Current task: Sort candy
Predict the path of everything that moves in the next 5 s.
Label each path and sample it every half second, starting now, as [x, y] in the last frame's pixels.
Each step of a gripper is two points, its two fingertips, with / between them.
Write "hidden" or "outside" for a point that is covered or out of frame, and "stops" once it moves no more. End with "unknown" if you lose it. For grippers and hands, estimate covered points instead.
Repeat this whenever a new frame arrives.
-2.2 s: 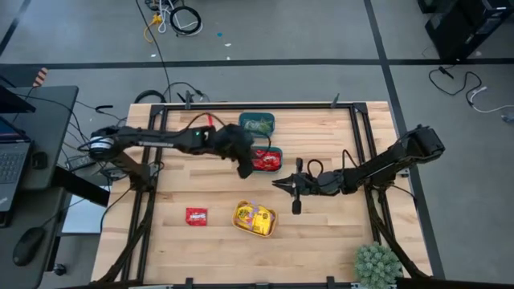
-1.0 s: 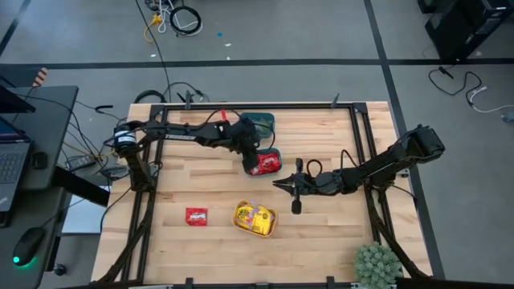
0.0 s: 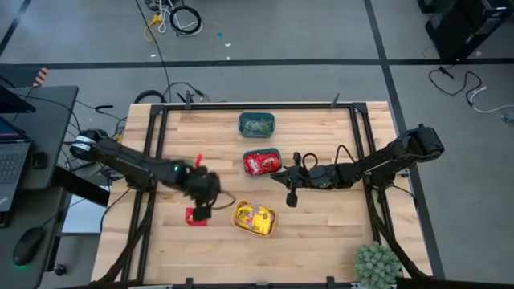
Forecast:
red candy packet: [196, 217] hidden hidden hidden hidden hidden [255, 165] stops
robot's left gripper: [212, 198]/[212, 198] [193, 218]/[193, 223] [188, 215]/[187, 223] [191, 221]/[190, 225] [202, 203]/[202, 203] [243, 163]/[243, 163] [263, 155]/[263, 155] [257, 153]/[257, 155] [260, 152]/[259, 157] [253, 167]/[253, 167] [233, 175]/[233, 175]
robot's right gripper: [271, 177]/[271, 176] [271, 178]/[271, 177] [271, 179]/[271, 178] [271, 179]/[272, 178] [271, 179]/[272, 178] [280, 166]/[280, 165] [287, 161]/[287, 160] [286, 162]/[287, 161] [285, 163]/[286, 161] [278, 160]/[278, 160] [276, 150]/[279, 147]

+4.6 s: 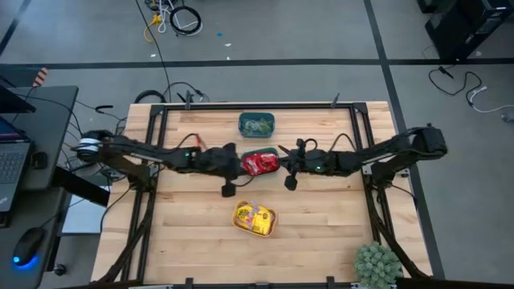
red candy packet: [252, 165] [252, 166] [254, 166] [263, 156] [282, 139] [286, 129] [283, 123] [283, 122] [283, 122] [286, 123] [288, 123]
red candy packet: [259, 163] [258, 164] [259, 163] [268, 153] [287, 137] [291, 128] [289, 122] [288, 121] [288, 121] [292, 122] [293, 122]
teal tub of red candy: [261, 161] [260, 161] [262, 161] [272, 151] [291, 137] [295, 128] [293, 122] [292, 121] [292, 121] [295, 122] [296, 122]
robot's left gripper: [249, 172]/[249, 172] [234, 174]/[234, 174] [233, 175]/[233, 175] [233, 177]/[233, 177] [232, 180]/[232, 180] [232, 180]/[232, 180] [231, 166]/[231, 166] [224, 128]/[224, 128] [233, 124]/[233, 124] [242, 119]/[242, 119] [241, 116]/[241, 116]
robot's right gripper: [275, 161]/[275, 161] [276, 150]/[280, 146] [271, 152]/[273, 149] [279, 142]/[279, 142] [305, 128]/[305, 128] [310, 116]/[310, 116] [306, 112]/[310, 109] [307, 113]/[308, 112] [313, 118]/[313, 117] [317, 118]/[317, 118] [317, 113]/[317, 113]

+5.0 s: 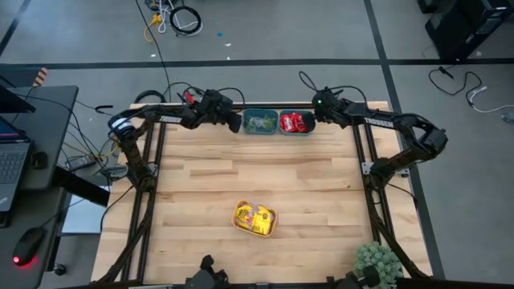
yellow tub of yellow candy: [255, 218] [255, 218] [255, 218] [250, 215] [244, 209] [245, 196] [248, 187] [250, 182] [247, 176] [243, 170] [240, 166]
robot's left gripper: [241, 116]/[241, 116] [237, 138]/[237, 138] [231, 198]/[231, 198] [226, 223]/[226, 223] [228, 231]/[228, 231] [235, 201]/[235, 201] [242, 190]/[242, 190] [233, 187]/[233, 187] [233, 163]/[233, 163] [236, 206]/[236, 206] [250, 195]/[250, 195]
robot's right gripper: [317, 113]/[317, 113] [304, 140]/[304, 140] [287, 213]/[287, 213] [271, 223]/[271, 223] [263, 203]/[263, 203] [268, 201]/[268, 201] [278, 187]/[278, 187] [268, 190]/[268, 190] [266, 193]/[266, 193] [244, 185]/[244, 185] [258, 168]/[258, 168]

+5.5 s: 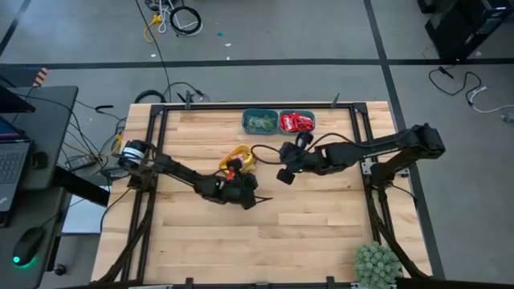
yellow tub of yellow candy: [238, 161] [230, 155] [225, 144] [222, 135] [221, 131] [222, 131] [221, 129] [222, 126] [223, 123] stops
robot's left gripper: [254, 175]/[254, 175] [238, 168]/[238, 168] [230, 156]/[230, 156] [225, 145]/[225, 145] [223, 134]/[223, 134] [224, 146]/[224, 146] [222, 135]/[222, 135] [225, 144]/[225, 144] [223, 138]/[223, 138] [228, 136]/[228, 136] [231, 134]/[231, 134]

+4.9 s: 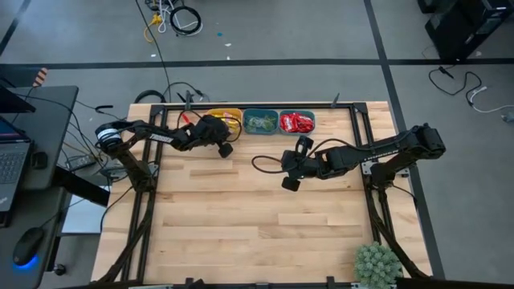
robot's left gripper: [231, 134]/[231, 134] [237, 133]/[237, 133] [233, 137]/[233, 137] [232, 137]/[232, 137] [215, 143]/[215, 143] [206, 144]/[206, 144] [201, 139]/[201, 139] [196, 150]/[196, 150] [202, 155]/[202, 155] [201, 152]/[201, 152] [203, 163]/[203, 163]
robot's right gripper: [283, 159]/[283, 159] [277, 165]/[277, 165] [292, 151]/[292, 151] [307, 157]/[307, 157] [311, 156]/[311, 156] [313, 156]/[313, 156] [316, 153]/[316, 153] stops

